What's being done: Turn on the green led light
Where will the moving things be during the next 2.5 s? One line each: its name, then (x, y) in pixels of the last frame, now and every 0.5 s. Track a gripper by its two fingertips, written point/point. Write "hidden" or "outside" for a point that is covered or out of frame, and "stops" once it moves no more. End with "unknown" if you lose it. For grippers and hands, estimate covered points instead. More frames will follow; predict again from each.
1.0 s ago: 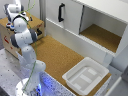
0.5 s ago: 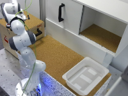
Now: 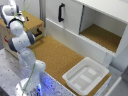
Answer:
gripper: (15, 25)/(15, 25) (16, 26)/(16, 26) (16, 26)/(16, 26) (16, 23)/(16, 23) (19, 19)/(11, 20) (25, 19)/(17, 19)

